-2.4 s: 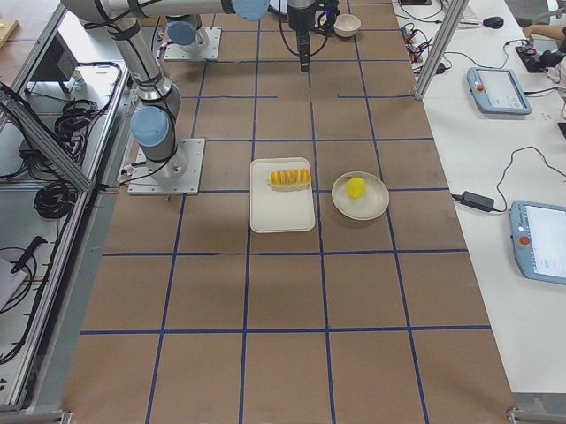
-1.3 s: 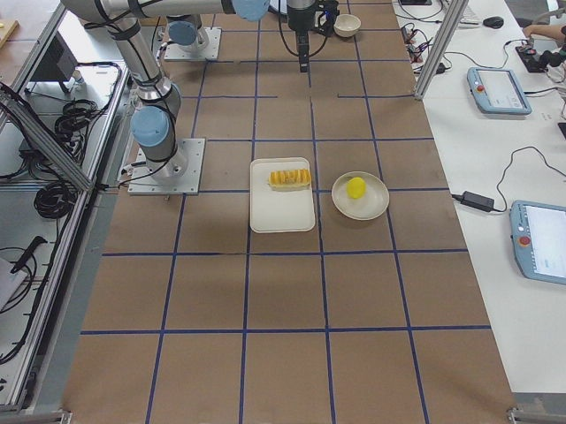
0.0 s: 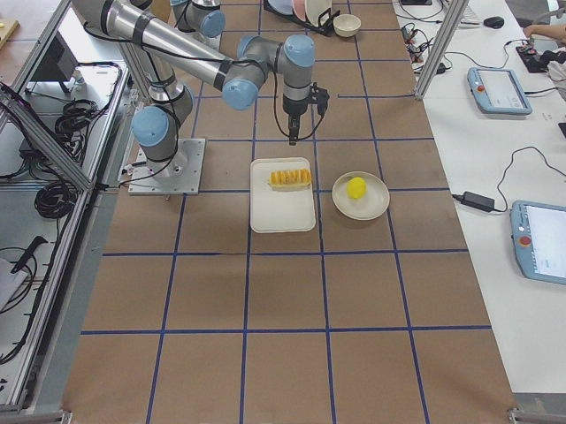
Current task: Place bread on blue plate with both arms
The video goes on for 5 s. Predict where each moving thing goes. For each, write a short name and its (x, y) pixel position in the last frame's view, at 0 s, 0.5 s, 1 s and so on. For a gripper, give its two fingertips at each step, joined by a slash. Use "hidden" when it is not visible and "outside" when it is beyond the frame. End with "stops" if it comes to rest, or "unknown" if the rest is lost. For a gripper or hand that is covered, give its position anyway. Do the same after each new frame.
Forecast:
ridged yellow bread: (289, 178) (289, 178) (289, 178) (289, 178) (289, 178) (290, 177) (294, 170) (297, 141) (300, 113) (300, 93) (297, 80)
blue plate: (280, 3) (280, 3) (280, 3) (280, 3) (280, 3) (280, 3) (280, 3) hidden hidden hidden (289, 50)
black two-finger gripper: (293, 145)/(293, 139) (293, 157)/(293, 150) (293, 170)/(293, 162) (293, 182)/(293, 174) (294, 184)/(294, 176) (295, 183)/(295, 175) (298, 172)/(298, 166) (301, 145)/(301, 139) (304, 117)/(304, 111) (303, 97)/(303, 91) (300, 83)/(300, 77)

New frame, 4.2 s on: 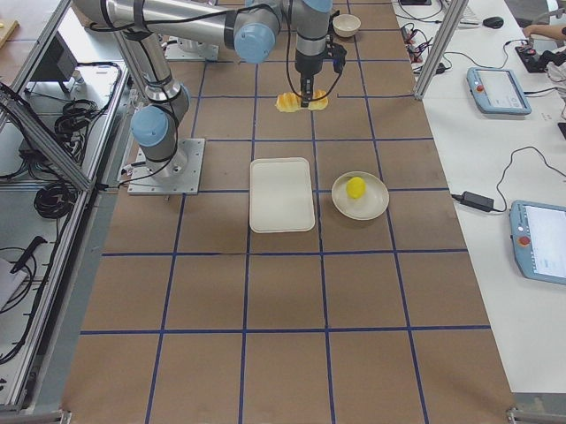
ridged yellow bread: (302, 102) (298, 88) (295, 75) (295, 76) (295, 77) (294, 73) (293, 70) (292, 71) (291, 75) (292, 81) (293, 82)
blue plate: hidden hidden (289, 51) (292, 67) (294, 82) stops
black two-finger gripper: (305, 106)/(305, 100) (302, 92)/(302, 86) (299, 78)/(299, 72) (298, 79)/(298, 74) (298, 80)/(298, 75) (297, 77)/(296, 71) (296, 73)/(294, 68) (295, 74)/(293, 68) (294, 77)/(292, 72) (295, 80)/(292, 74) (302, 76)/(298, 71)

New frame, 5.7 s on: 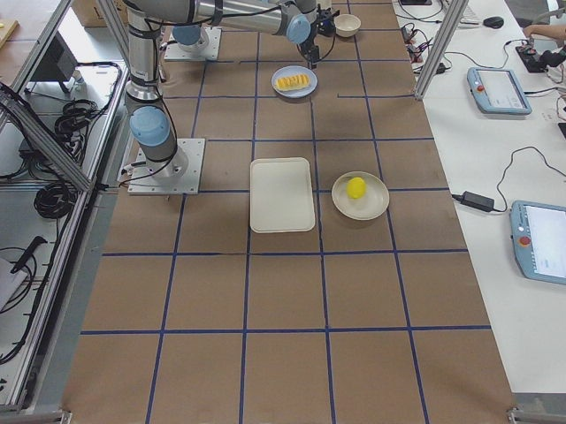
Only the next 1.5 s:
black two-finger gripper: (314, 68)/(311, 64) (311, 63)/(309, 59) (308, 58)/(307, 54) (304, 53)/(304, 49)

